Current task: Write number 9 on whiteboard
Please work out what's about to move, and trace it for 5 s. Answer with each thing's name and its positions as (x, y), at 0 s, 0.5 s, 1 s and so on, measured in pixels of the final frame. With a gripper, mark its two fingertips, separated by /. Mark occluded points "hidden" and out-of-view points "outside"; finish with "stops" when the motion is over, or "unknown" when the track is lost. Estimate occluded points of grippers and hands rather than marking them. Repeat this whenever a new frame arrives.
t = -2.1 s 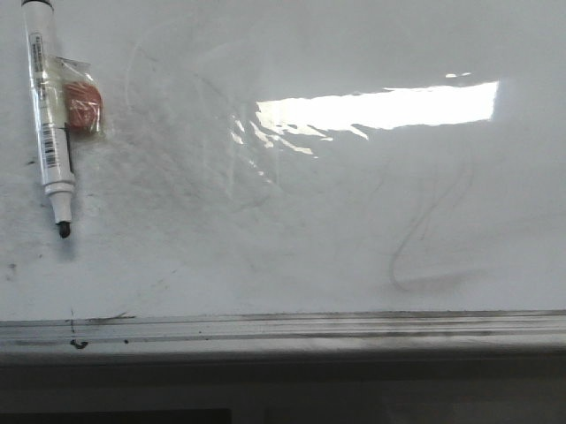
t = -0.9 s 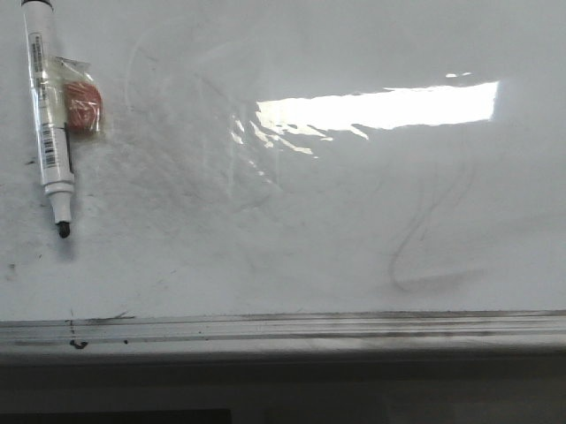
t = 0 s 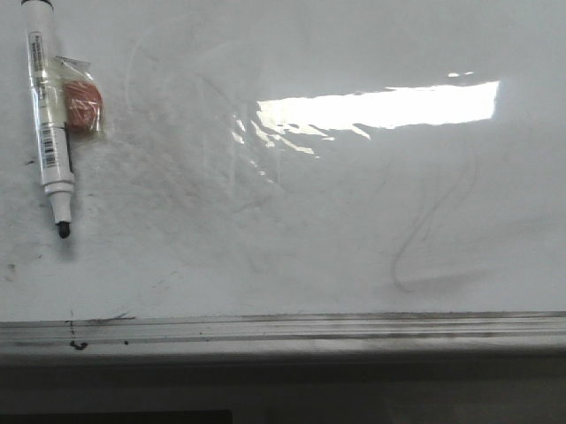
white marker with taped red magnet: (58, 111) (58, 111) (58, 111) (58, 111) (66, 111) (85, 117) (138, 142) (205, 147) (205, 147) (227, 80) (285, 21)
left gripper: outside outside outside outside (54, 139)/(35, 128) (93, 164)/(77, 154) (131, 207)/(112, 186) (175, 234)/(155, 190) (175, 234)/(155, 190) (109, 151)/(88, 116) outside
right gripper: outside outside outside outside outside outside outside (290, 56)/(349, 53) (193, 122)/(237, 117) (229, 42)/(269, 45) outside

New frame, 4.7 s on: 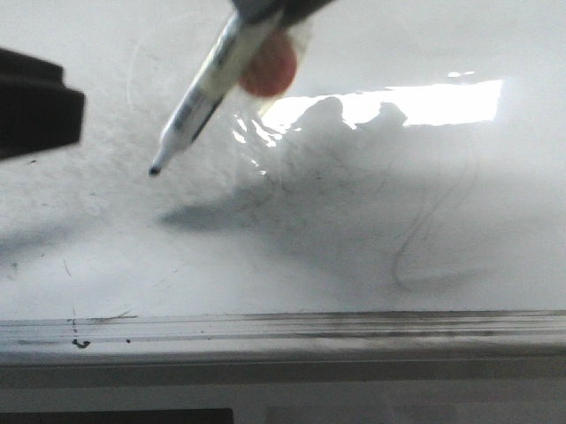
white marker with taped red magnet: (236, 53) (318, 0) (313, 0) (298, 10) (230, 57) (187, 72) (118, 86) (67, 119) (68, 126) stops
left gripper: (82, 117)/(62, 87) outside outside outside (86, 117)/(63, 77) (179, 154)/(143, 111) (130, 149)/(99, 124) (92, 159)/(71, 147) (91, 151)/(53, 168) outside outside
right gripper: (243, 11)/(281, 16) outside outside outside outside (180, 3)/(229, 11) (158, 1)/(252, 19) (146, 0)/(270, 25) outside outside outside

